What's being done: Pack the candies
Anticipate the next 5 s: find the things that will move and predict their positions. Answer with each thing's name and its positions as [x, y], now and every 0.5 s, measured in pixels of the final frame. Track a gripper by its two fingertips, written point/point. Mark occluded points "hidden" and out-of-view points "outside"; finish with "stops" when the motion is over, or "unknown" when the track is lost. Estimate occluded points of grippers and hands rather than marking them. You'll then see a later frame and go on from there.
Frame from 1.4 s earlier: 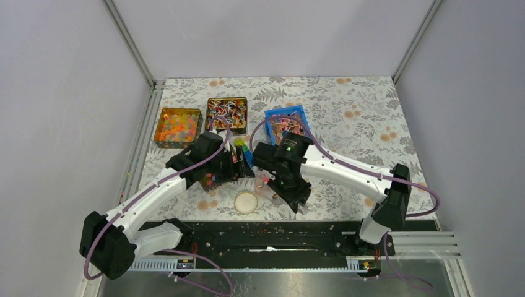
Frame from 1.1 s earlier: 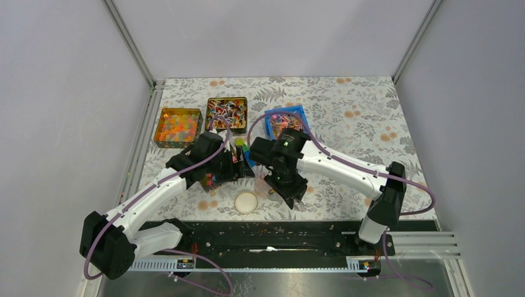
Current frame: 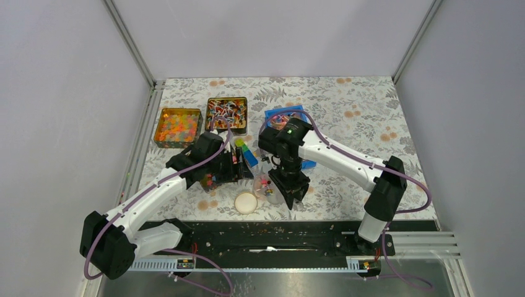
clear plastic scoop: [277, 191] [282, 186] [287, 180] [292, 173] [300, 164] [302, 158] [299, 155] stops
robot's left gripper: [238, 179]/[252, 176] [238, 180]/[252, 177] [242, 176]/[256, 173] [254, 163]/[268, 160] [266, 149]/[278, 146] [270, 147]/[278, 146] [273, 145]/[276, 145] [273, 145]/[276, 145] [273, 145]/[276, 144] [269, 147]/[277, 146] [259, 141]/[273, 140]
robot's right gripper: [292, 208]/[298, 205] [290, 208]/[297, 205] [294, 201]/[300, 198] [304, 187]/[311, 185] [314, 174]/[321, 172] [311, 171]/[318, 170] [306, 167]/[313, 165] [301, 161]/[308, 160] stops

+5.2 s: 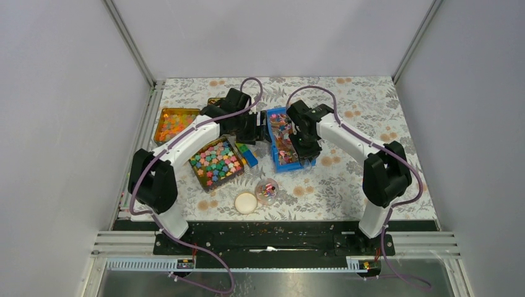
clear plastic scoop: [297, 152] [298, 152] [298, 152] [300, 153] [301, 156] [304, 164] [305, 179] [304, 194] [298, 204] [295, 207] [293, 208]
robot's left gripper: [256, 143]/[271, 142] [250, 146]/[270, 144] [245, 152]/[265, 149] [241, 161]/[261, 156] [241, 165]/[261, 159] [240, 168]/[260, 163] [239, 171]/[258, 166] [235, 172]/[255, 167] stops
robot's right gripper: [302, 164]/[308, 162] [303, 169]/[309, 166] [306, 174]/[312, 171] [309, 178]/[315, 176] [314, 183]/[320, 180] [315, 190]/[322, 187] [315, 202]/[322, 198] [316, 213]/[322, 208] [314, 220]/[320, 215] [311, 223]/[316, 218] [309, 224]/[314, 219]

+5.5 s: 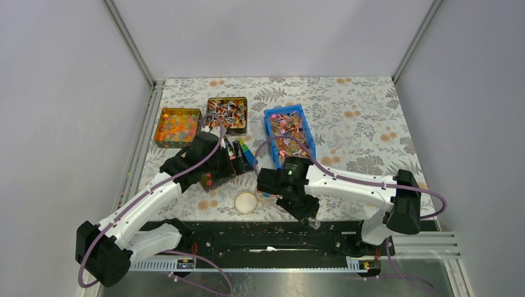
robot's right gripper: [309, 224]/[313, 218] [309, 224]/[313, 219] [305, 222]/[311, 217] [301, 222]/[306, 217] [298, 221]/[304, 217] [297, 219]/[303, 215] [295, 221]/[302, 217] [296, 220]/[302, 218] [296, 224]/[303, 222] [294, 220]/[300, 218] [296, 218]/[302, 217]

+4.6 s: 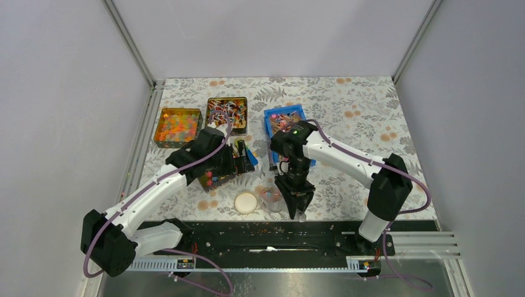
clear plastic scoop: [284, 205] [286, 206] [289, 206] [294, 193] [298, 181] [301, 168] [302, 158] [299, 160] [296, 162] [293, 156] [289, 151]
robot's left gripper: [232, 171]/[253, 168] [233, 169]/[254, 167] [234, 168]/[255, 165] [235, 166]/[256, 164] [237, 164]/[258, 161] [243, 157]/[264, 154] [248, 149]/[269, 146] [246, 144]/[267, 141] [244, 143]/[265, 140] [242, 142]/[262, 138] [241, 141]/[261, 137]
robot's right gripper: [293, 218]/[300, 217] [296, 218]/[302, 217] [299, 220]/[306, 218] [306, 217]/[312, 214] [314, 202]/[320, 198] [310, 190]/[317, 187] [311, 179]/[317, 177] [304, 183]/[311, 182] [298, 178]/[304, 177] [288, 166]/[295, 165] [292, 167]/[298, 165]

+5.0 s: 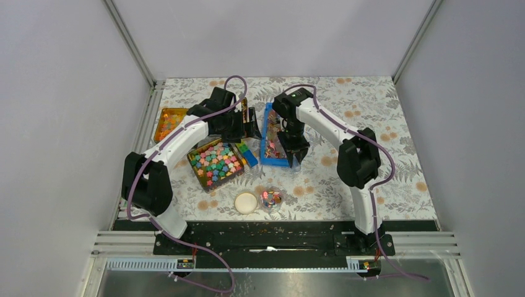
clear plastic scoop: [290, 151] [285, 141] [286, 140] [293, 148] [293, 156] [290, 165] [289, 178] [287, 192] [285, 206] stops
robot's left gripper: [241, 141]/[261, 137] [241, 142]/[261, 138] [241, 143]/[261, 139] [240, 145]/[260, 141] [238, 149]/[258, 144] [237, 159]/[256, 153] [240, 171]/[260, 167] [247, 186]/[265, 184] [251, 192]/[264, 190] [252, 190]/[266, 188] [255, 189]/[266, 187]
robot's right gripper: [292, 167]/[298, 165] [288, 158]/[294, 156] [290, 156]/[296, 154] [296, 164]/[302, 162] [299, 177]/[305, 174] [300, 184]/[306, 182] [303, 204]/[309, 201] [297, 220]/[303, 216] [295, 225]/[301, 222] stops

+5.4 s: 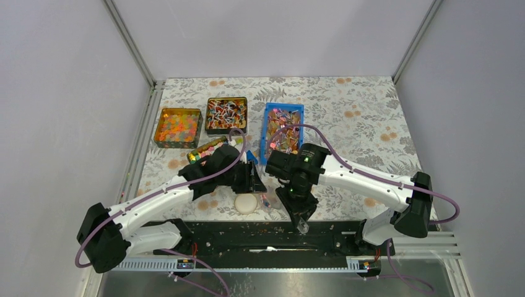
clear plastic scoop: [285, 208] [285, 208] [285, 207] [285, 204] [285, 203] [286, 201] [288, 178] [287, 152] [286, 149] [281, 146] [279, 143]
robot's left gripper: [259, 190]/[266, 190] [261, 195]/[267, 194] [262, 198]/[267, 198] [262, 199]/[267, 199] [259, 193]/[272, 194] [247, 174]/[263, 172] [246, 167]/[261, 163] [252, 152]/[266, 147] [250, 149]/[263, 144] [247, 146]/[261, 141] [247, 145]/[260, 139]
robot's right gripper: [295, 226]/[302, 222] [296, 223]/[303, 220] [295, 220]/[302, 216] [293, 214]/[299, 210] [297, 216]/[304, 212] [299, 217]/[306, 213] [294, 186]/[301, 184] [289, 156]/[296, 154] [293, 165]/[299, 164] [284, 160]/[291, 159] [284, 154]/[290, 152]

